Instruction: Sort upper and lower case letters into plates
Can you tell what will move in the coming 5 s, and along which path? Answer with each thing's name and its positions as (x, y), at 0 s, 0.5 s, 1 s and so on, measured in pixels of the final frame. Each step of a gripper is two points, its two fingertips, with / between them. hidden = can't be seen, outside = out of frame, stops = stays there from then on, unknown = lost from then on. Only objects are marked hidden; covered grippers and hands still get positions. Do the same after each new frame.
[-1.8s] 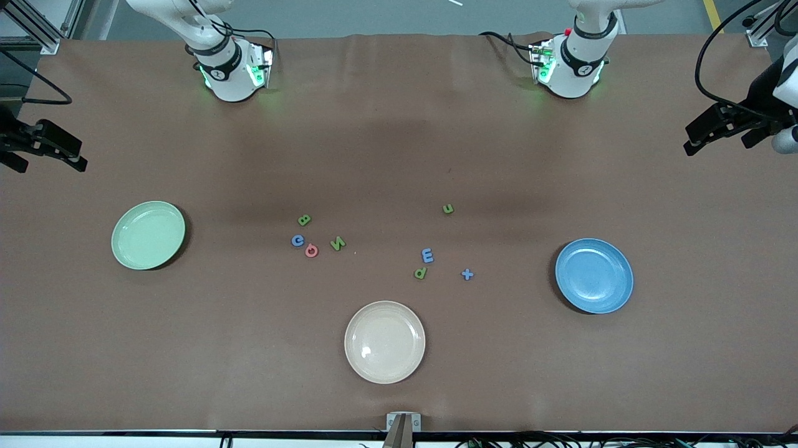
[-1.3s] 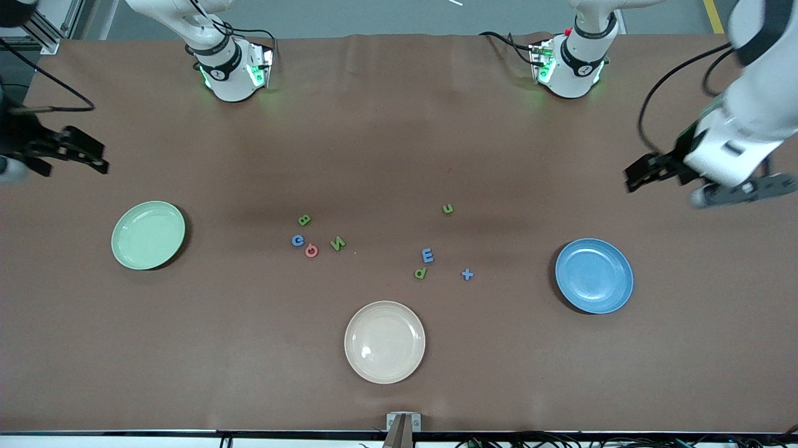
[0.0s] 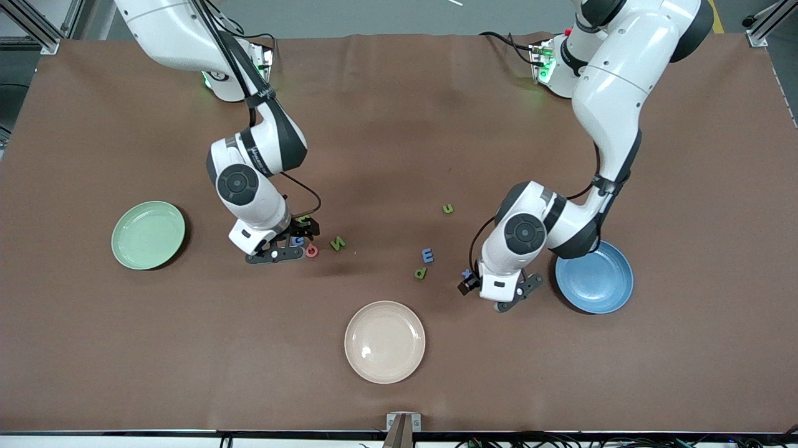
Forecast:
blue letter G: (298, 240) hidden hidden hidden hidden hidden hidden hidden hidden hidden (146, 225)
blue letter x: (468, 274) hidden hidden hidden hidden hidden hidden (592, 284) stops
robot's left gripper: (468, 289)/(491, 271) (461, 281)/(478, 268) (465, 278)/(473, 271) (494, 288)/(501, 282) (568, 286)/(575, 280) (591, 285)/(604, 276) (539, 288)/(562, 265) (458, 267)/(483, 248) (427, 262)/(448, 249) (418, 258)/(436, 247) (423, 258)/(433, 252)
robot's right gripper: (276, 241)/(310, 237) (282, 243)/(314, 238) (283, 243)/(310, 239) (286, 242)/(308, 239) (291, 245)/(306, 243) (292, 245)/(303, 243) (241, 228)/(254, 226) (131, 228)/(144, 224) (128, 235)/(140, 231) (139, 231)/(150, 227) (134, 232)/(157, 224)

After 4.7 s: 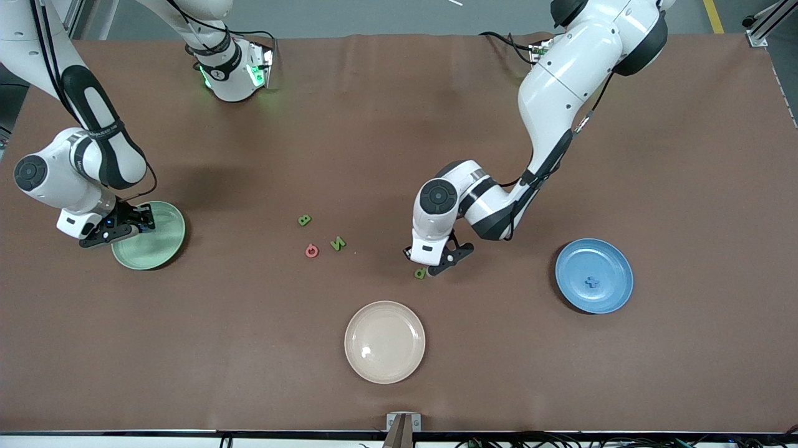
robot's left gripper: (419, 257)/(434, 248) (427, 261)/(435, 256) (471, 272)/(479, 265) (550, 275)/(559, 270) (590, 273)/(601, 266) (548, 279)/(574, 258) (461, 277)/(483, 253) (426, 285)/(441, 258) (418, 284)/(431, 259) (416, 286)/(428, 262) (418, 283)/(425, 270)
robot's right gripper: (140, 230)/(151, 226) (129, 233)/(159, 223) (179, 229)/(214, 223) (251, 225)/(286, 223) (285, 243)/(318, 243) (299, 247)/(328, 247) (300, 248)/(325, 248) (303, 251)/(324, 251) (308, 253)/(320, 253) (285, 253)/(298, 253) (177, 248)/(190, 245)

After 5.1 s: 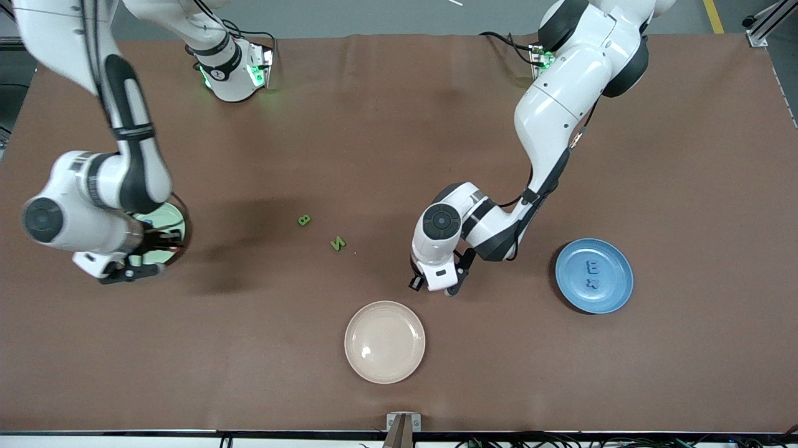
robot's left gripper: (418, 282)/(424, 271) (445, 289)/(451, 277) (511, 282)/(520, 271) (583, 273)/(593, 264) (570, 275)/(592, 257) (512, 259)/(538, 237) (459, 234)/(483, 220) (446, 223)/(467, 213) (440, 218)/(459, 209) (441, 215)/(454, 208) (444, 214)/(451, 210)
robot's right gripper: (164, 246)/(177, 244) (130, 237)/(143, 234) (146, 230)/(157, 227) (151, 230)/(162, 228) (154, 230)/(166, 227) (139, 233)/(169, 226) (173, 226)/(206, 216) (253, 230)/(285, 211) (315, 223)/(344, 205) (325, 239)/(351, 219) (321, 249)/(346, 229)

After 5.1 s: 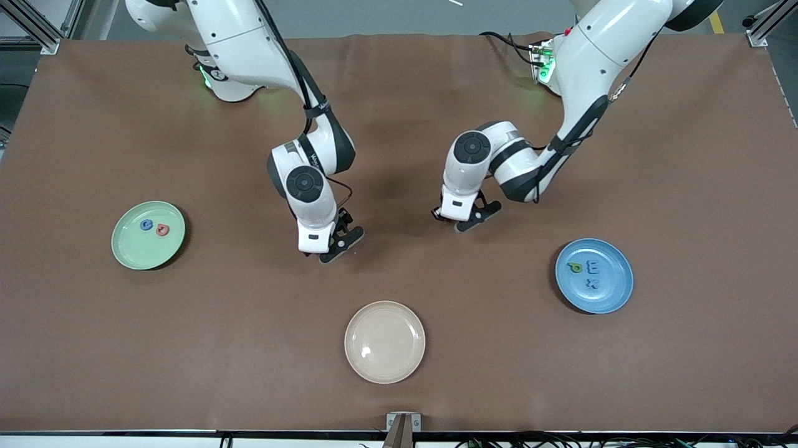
robot's left gripper: (449, 220)/(456, 216) (503, 258)/(510, 252) (577, 278)/(584, 272) (597, 283)/(610, 274) (631, 292)/(666, 275) (690, 258)/(741, 249) (705, 229)/(763, 223) (722, 175)/(780, 172) (702, 149)/(758, 147) (695, 158)/(748, 157) (687, 159)/(741, 158)
robot's right gripper: (317, 251)/(343, 231) (327, 250)/(351, 230) (327, 252)/(350, 233) (328, 254)/(348, 237) (332, 253)/(345, 242) (337, 250)/(346, 243) (321, 237)/(330, 230) (203, 238)/(214, 230) (133, 243)/(142, 235) (151, 245)/(161, 238) (155, 243)/(165, 239)

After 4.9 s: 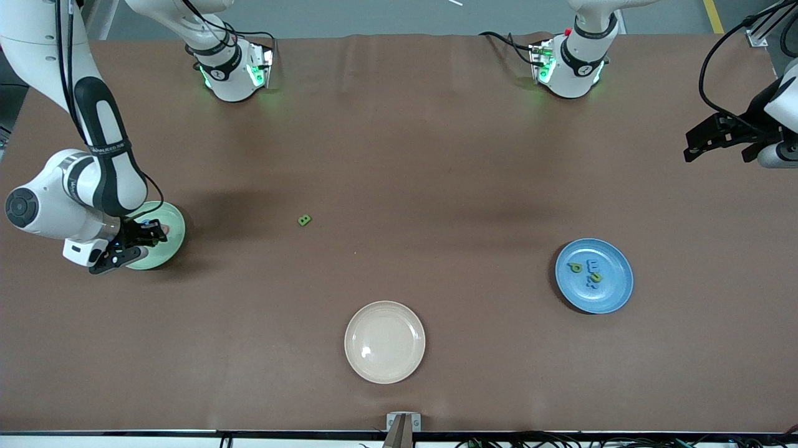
robot's right gripper: (154, 243)/(164, 239) (160, 242)/(171, 238) (151, 245)/(178, 234) (203, 221)/(235, 212) (271, 216)/(301, 200) (296, 220)/(322, 200) (287, 231)/(312, 210) (290, 230)/(311, 213) stops

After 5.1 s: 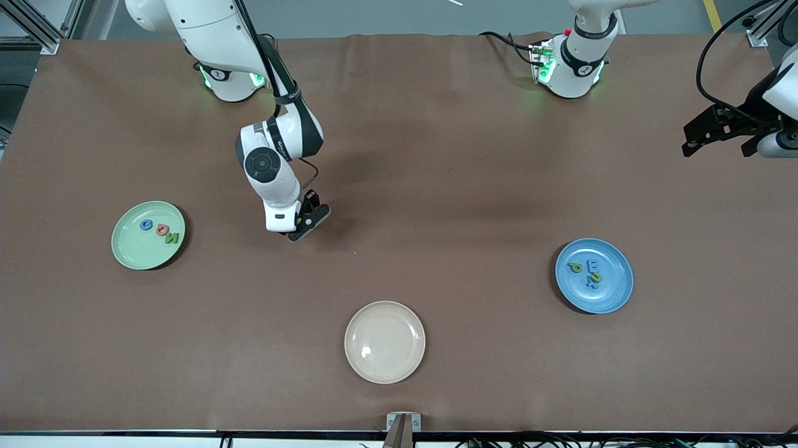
robot's right gripper: (295, 230)/(312, 215) (298, 228)/(311, 217) (299, 225)/(308, 217) (237, 217)/(248, 209) (149, 226)/(161, 219) (128, 237)/(139, 231) (135, 247)/(147, 242) (137, 250)/(149, 245) (127, 253)/(158, 244) (137, 232)/(169, 226) (93, 202)/(135, 197)

